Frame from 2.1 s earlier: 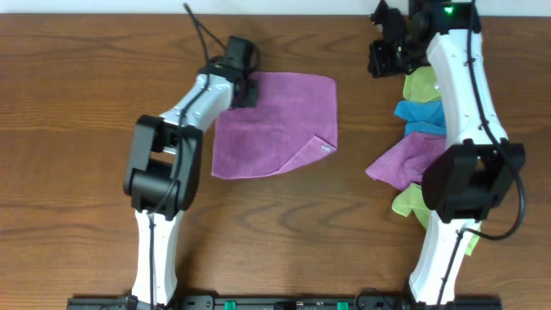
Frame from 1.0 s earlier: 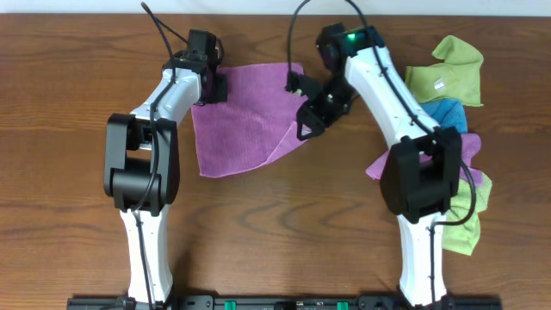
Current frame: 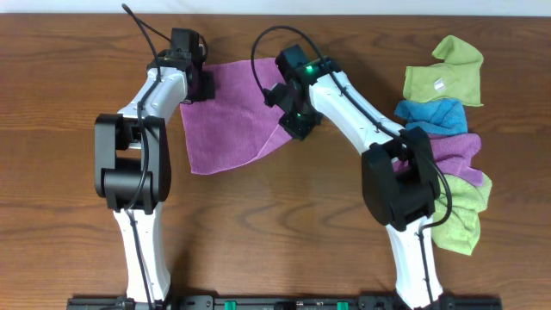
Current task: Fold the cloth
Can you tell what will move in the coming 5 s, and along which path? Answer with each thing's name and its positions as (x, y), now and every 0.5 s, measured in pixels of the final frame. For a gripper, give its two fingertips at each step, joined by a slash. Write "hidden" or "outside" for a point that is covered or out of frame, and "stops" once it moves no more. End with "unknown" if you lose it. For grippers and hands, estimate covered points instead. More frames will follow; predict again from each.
robot's left gripper: (199, 92)/(200, 92) (199, 92)/(200, 92) (193, 91)/(208, 91) (167, 92)/(207, 90) (155, 165)/(186, 152) (169, 173)/(199, 160) (172, 176)/(200, 163) (184, 165)/(204, 155) (196, 170)/(197, 170) stops
robot's right gripper: (295, 136)/(302, 127) (313, 148)/(313, 148) (313, 152)/(327, 142) (312, 127)/(326, 121) (329, 121)/(340, 123) (311, 140)/(319, 142) (306, 133)/(314, 136) (303, 132)/(310, 135) (302, 133)/(313, 138) (292, 140)/(304, 147) (292, 142)/(303, 148)

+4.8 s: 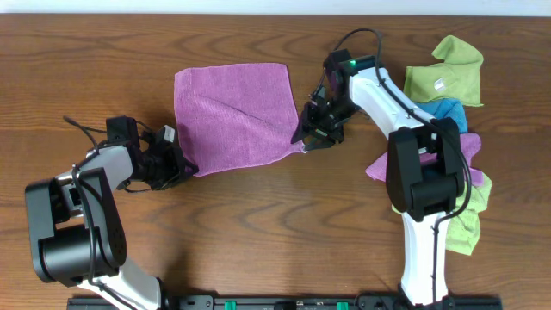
purple cloth: (236, 118) (236, 118) (238, 122) (238, 114) (238, 106) (237, 95) stops
robot's left gripper: (197, 171)/(197, 170) (197, 171)/(197, 170) (197, 174)/(198, 174) (189, 160)/(189, 160) (176, 117)/(177, 117) (177, 84)/(178, 83) (186, 85)/(186, 85) (183, 102)/(187, 100) (166, 72)/(167, 71) (197, 97)/(198, 97) (197, 100)/(197, 100)
robot's right gripper: (294, 142)/(305, 149) (292, 144)/(300, 148) (301, 154)/(301, 154) (306, 157)/(306, 157) (293, 103)/(293, 103) (292, 77)/(292, 77) (290, 72)/(290, 72) (290, 86)/(292, 87) (314, 48)/(314, 48) (301, 66)/(301, 66) (296, 69)/(296, 69)

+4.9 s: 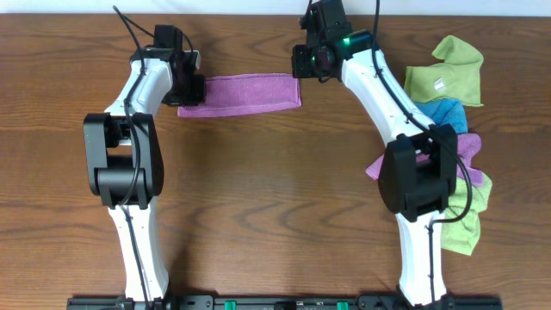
purple cloth: (240, 95) (240, 95) (239, 98) (239, 98) (239, 98) (239, 98) (238, 99) (297, 102) (292, 102) (288, 101) (288, 98)
robot's left gripper: (196, 100)/(197, 100) (196, 101)/(197, 101) (196, 103)/(197, 103) (196, 103)/(196, 103) (196, 103)/(196, 103) (196, 103)/(196, 103) (196, 104)/(197, 104) (162, 44)/(163, 44) (151, 52)/(152, 52) (155, 62)/(156, 62) (165, 78)/(166, 78)
robot's right gripper: (298, 66)/(298, 66) (288, 95)/(288, 95) (291, 104)/(291, 104) (302, 56)/(329, 55) (300, 91)/(317, 97) (286, 93)/(301, 101) (288, 97)/(288, 97) (350, 90)/(350, 90) (291, 93)/(291, 93) (284, 106)/(284, 106) (273, 97)/(275, 97)

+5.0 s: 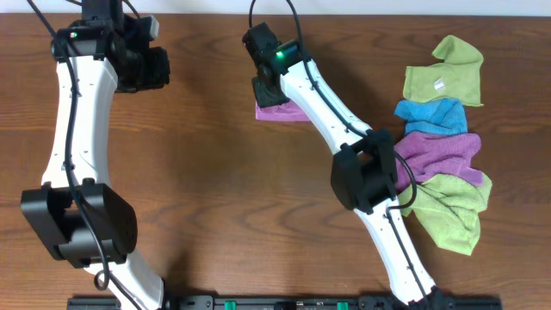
purple cloth: (288, 98) (288, 98) (288, 98) (288, 98) (288, 98) (285, 101) (273, 95) (183, 48) (90, 15) (99, 37) (111, 53)
robot's left gripper: (165, 78)/(166, 78) (166, 77)/(186, 75) (240, 91)/(268, 91) (242, 96)/(270, 92) (249, 102)/(277, 96) (252, 110)/(280, 103) (261, 110)/(262, 110) (177, 34)/(178, 33) (42, 17)/(42, 16) (99, 46)/(99, 45) (100, 75)/(99, 60)
robot's right gripper: (273, 97)/(275, 97) (269, 78)/(269, 78) (344, 78)/(344, 78) (329, 86)/(329, 86) (319, 91)/(319, 91) (307, 93)/(307, 93) (305, 94)/(305, 94) (328, 65)/(328, 65) (320, 61)/(320, 61) (309, 65)/(309, 65) (308, 65)/(308, 65)

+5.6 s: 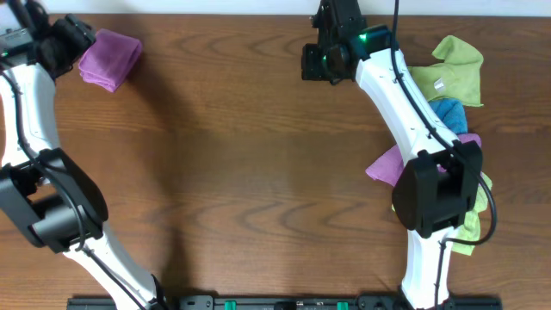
robot's left gripper: (70, 43)/(84, 31) (92, 65)/(92, 65) (104, 81)/(105, 81) (109, 84)/(110, 84) (102, 71)/(103, 71) (67, 55)/(67, 55) (79, 74)/(80, 74) (84, 79)/(84, 79) (93, 82)/(93, 82) (71, 85)/(71, 85) (92, 50)/(93, 49)
robot's right gripper: (309, 69)/(309, 69) (311, 79)/(311, 79) (311, 79)/(311, 79) (312, 82)/(312, 82) (313, 84)/(313, 84) (312, 83)/(312, 83) (312, 84)/(312, 84) (312, 84)/(312, 84) (312, 83)/(312, 83) (321, 81)/(321, 81) (367, 75)/(367, 75)

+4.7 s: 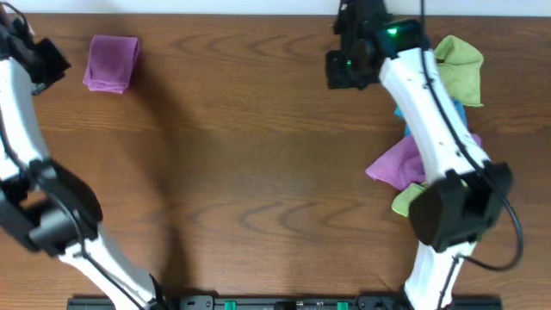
robot's left gripper: (58, 70)/(59, 70) (141, 74)/(142, 74) (100, 128)/(157, 125) (100, 157)/(156, 153) (105, 169)/(159, 166) (129, 181)/(172, 174) (125, 186)/(168, 177) stops
robot's right gripper: (340, 77)/(340, 77) (391, 86)/(391, 86) (383, 141)/(437, 123) (383, 149)/(437, 131) (383, 152)/(436, 134) (383, 152)/(436, 134) (383, 152)/(436, 134) (383, 152)/(436, 134) (383, 152)/(436, 134) (420, 165)/(484, 152) (409, 207)/(467, 197)

